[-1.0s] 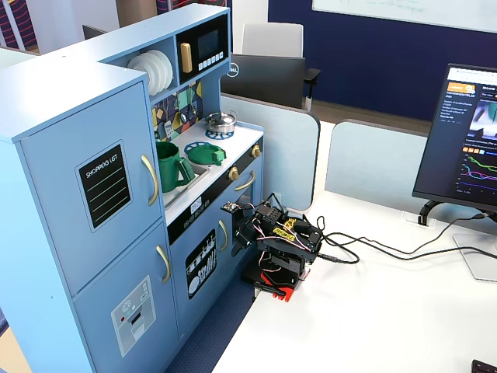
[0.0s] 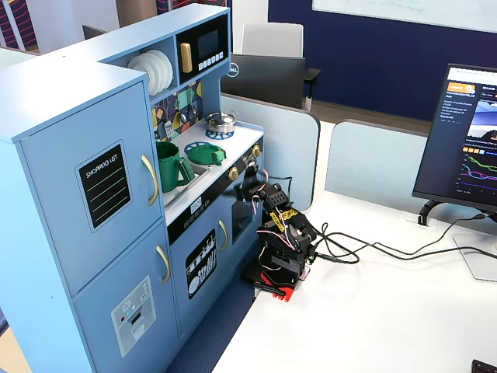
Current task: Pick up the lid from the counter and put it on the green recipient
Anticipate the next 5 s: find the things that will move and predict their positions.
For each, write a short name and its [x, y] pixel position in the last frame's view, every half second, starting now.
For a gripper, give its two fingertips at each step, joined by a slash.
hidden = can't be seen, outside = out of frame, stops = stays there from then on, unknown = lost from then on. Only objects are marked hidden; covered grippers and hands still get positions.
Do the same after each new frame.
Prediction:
green lid with handle: [207, 154] [207, 154] [206, 153] [205, 150] [203, 148] [181, 126] [165, 132] [164, 145] stops
black robot gripper: [234, 201]/[235, 191] [220, 178]/[229, 173] [211, 162]/[224, 159] [210, 155]/[220, 153] [209, 149]/[216, 146] [189, 129]/[196, 126] [172, 134]/[179, 130] [168, 145]/[175, 141] [168, 148]/[179, 140] [168, 149]/[182, 136] [194, 191]/[209, 176]

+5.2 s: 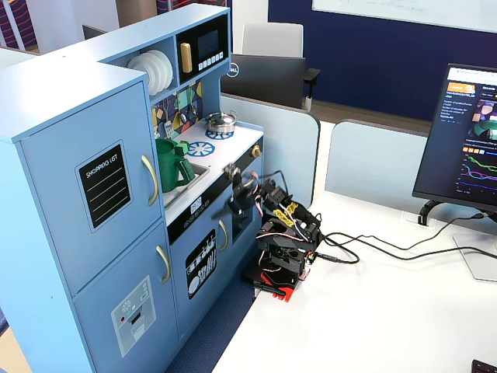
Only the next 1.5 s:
black robot gripper: [212, 218]/[226, 204] [220, 232]/[230, 222] [229, 245]/[233, 239] [234, 253]/[235, 249]

